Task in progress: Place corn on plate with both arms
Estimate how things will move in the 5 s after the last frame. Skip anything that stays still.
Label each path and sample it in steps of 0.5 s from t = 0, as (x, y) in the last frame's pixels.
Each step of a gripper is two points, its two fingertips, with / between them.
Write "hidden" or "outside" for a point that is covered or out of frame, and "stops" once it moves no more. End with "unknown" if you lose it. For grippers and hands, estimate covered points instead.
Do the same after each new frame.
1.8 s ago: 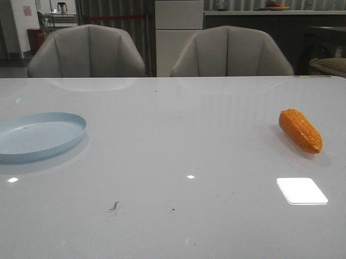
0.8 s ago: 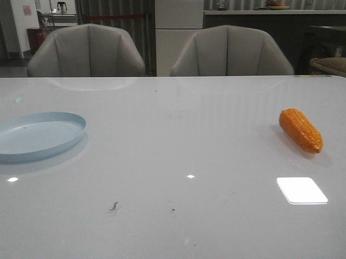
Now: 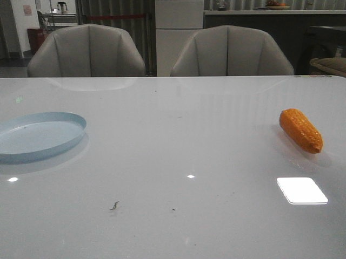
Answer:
light blue plate: (34, 137) (34, 137) (34, 137) (47, 123) (99, 62) (143, 104) (170, 131) (170, 134) stops
robot's left gripper: outside outside outside/(11, 123) (2, 121)/(9, 120) (62, 59)/(68, 57) (125, 98)/(131, 96) (127, 123)/(138, 120) (110, 69)/(128, 64) outside outside outside
robot's right gripper: outside outside outside outside outside outside outside outside (335, 22)/outside (297, 98)/(332, 101) (291, 133)/(324, 135)

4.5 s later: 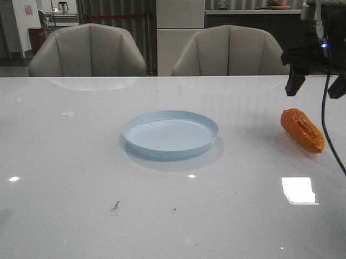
orange corn cob: (301, 131) (305, 131) (285, 105) (217, 70) (170, 91) (171, 122) (171, 129) stops
robot's right gripper: (297, 96)/(332, 100) (291, 132)/(324, 135) (283, 124)/(308, 125) (189, 48)/(211, 47) (152, 111)/(174, 106) (151, 133)/(179, 126) (160, 54)/(190, 51) outside outside stops

